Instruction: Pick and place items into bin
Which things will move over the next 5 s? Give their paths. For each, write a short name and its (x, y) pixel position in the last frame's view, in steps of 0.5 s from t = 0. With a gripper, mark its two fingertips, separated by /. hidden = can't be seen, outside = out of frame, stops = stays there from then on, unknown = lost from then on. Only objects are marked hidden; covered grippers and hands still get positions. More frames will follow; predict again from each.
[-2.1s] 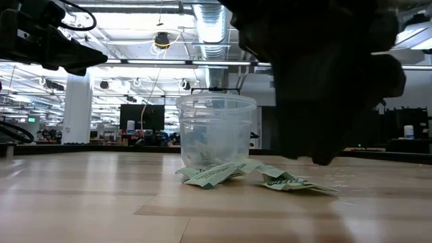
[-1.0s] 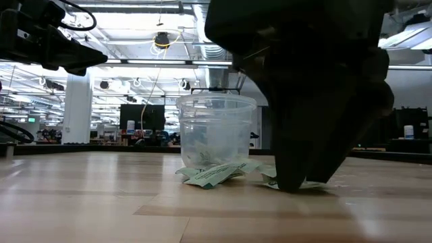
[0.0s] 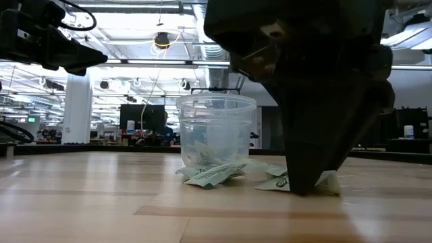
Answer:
light green sweetener packet: (300, 183) (343, 164) (349, 192) (349, 193) (353, 193) (363, 195) (338, 167) (264, 95) (225, 77) (225, 120) (229, 144)
light green sweetener packet: (271, 171) (273, 171) (281, 173) stops
robot's right gripper: (320, 204)/(330, 201) (353, 158)/(357, 161) (295, 94)/(302, 102) (329, 93)/(326, 102) (379, 221)/(357, 201) (383, 237)/(374, 229) (375, 194)/(374, 194) (262, 68)/(262, 68) (219, 84)/(219, 84) (225, 89)/(225, 89) (248, 69)/(245, 72)

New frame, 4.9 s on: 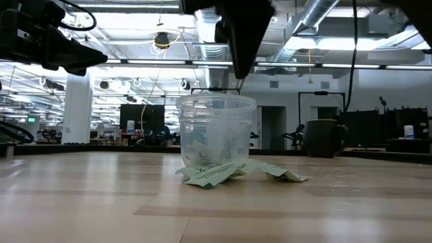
light green sweetener packet: (281, 173) (281, 173) (281, 173) (281, 173) (281, 173) (281, 173) (282, 173) (276, 170) (268, 167) (260, 125) (252, 74)
robot's right gripper: (243, 77)/(241, 79) (257, 70)/(252, 71) (285, 128)/(278, 125) (300, 153)/(294, 150) (293, 160)/(288, 158) (289, 159)/(284, 157) (289, 159)/(283, 157) (292, 177)/(286, 173) (291, 195)/(289, 194) (297, 186)/(297, 186) (295, 120)/(295, 120)

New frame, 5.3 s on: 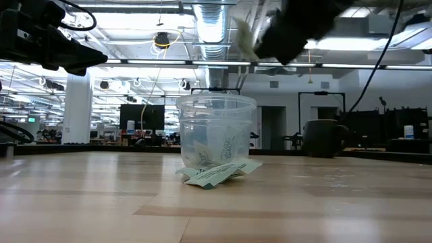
light green sweetener packet: (229, 144) (229, 144) (229, 144) (229, 144) (217, 144) (201, 144) stops
light green sweetener packet: (248, 43) (216, 63) (215, 124) (218, 155) (206, 154) (190, 153) stops
light green sweetener packet: (223, 173) (223, 173) (223, 173) (223, 173) (223, 173) (223, 173) (223, 174) (225, 178) (228, 178) (229, 173) (231, 145)
light green sweetener packet: (208, 174) (208, 174) (208, 174) (208, 174) (208, 174) (208, 174) (208, 174) (210, 174) (214, 172) (216, 173) (225, 177)
clear plastic tub: (216, 131) (216, 131) (216, 131) (216, 131) (205, 132) (189, 132) stops
robot's right gripper: (254, 59)/(254, 59) (220, 79)/(220, 79) (220, 84)/(219, 86) (240, 30)/(232, 40) (231, 109)/(221, 111) (238, 145)/(229, 143) (241, 151)/(232, 147) (242, 183)/(233, 177) (246, 185)/(245, 184) (254, 186)/(254, 186) (247, 144)/(247, 144)

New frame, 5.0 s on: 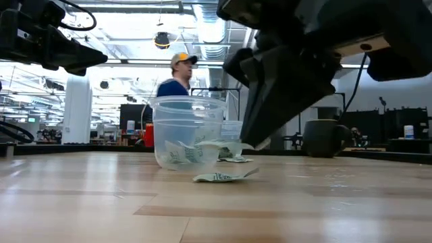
light green sweetener packet: (231, 145) (195, 86) (191, 83) (194, 87) (195, 113) (197, 138) (197, 145) stops
light green sweetener packet: (225, 177) (225, 177) (225, 177) (225, 177) (225, 177) (225, 177) (225, 177) (225, 177) (225, 177) (227, 177) (237, 178)
robot's right gripper: (247, 144)/(247, 144) (209, 91)/(209, 91) (200, 82)/(200, 82) (202, 86)/(202, 86) (204, 87)/(202, 83) (235, 94)/(231, 92) (228, 104)/(224, 104) (222, 134)/(218, 133) (228, 143)/(224, 142) (243, 167)/(238, 164) (261, 183)/(252, 179)

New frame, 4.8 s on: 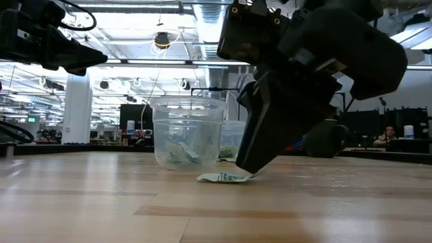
light green sweetener packet: (229, 178) (248, 180) (253, 175) (237, 143) (216, 105) (195, 66) (188, 109) (187, 143) (187, 148) stops
robot's right gripper: (248, 169)/(241, 166) (272, 193)/(263, 188) (274, 197)/(273, 196) (270, 185)/(270, 185) (238, 120)/(238, 120) (199, 58)/(199, 58) (195, 76)/(195, 76) (195, 76)/(194, 77) (207, 81)/(205, 82) (238, 20)/(236, 22) (307, 1)/(303, 8)

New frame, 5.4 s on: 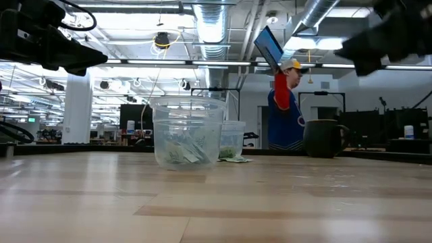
robot's left gripper: (106, 60)/(102, 57) (106, 60)/(102, 57) (106, 60)/(102, 57) (106, 60)/(102, 58) (106, 60)/(102, 58) (106, 60)/(102, 57) (106, 60)/(102, 57) (107, 48)/(103, 44) (118, 28)/(116, 25) (153, 42)/(152, 40) (182, 31)/(179, 31)
robot's right gripper: (340, 42)/(333, 49) (350, 74)/(343, 79) (354, 93)/(346, 96) stops

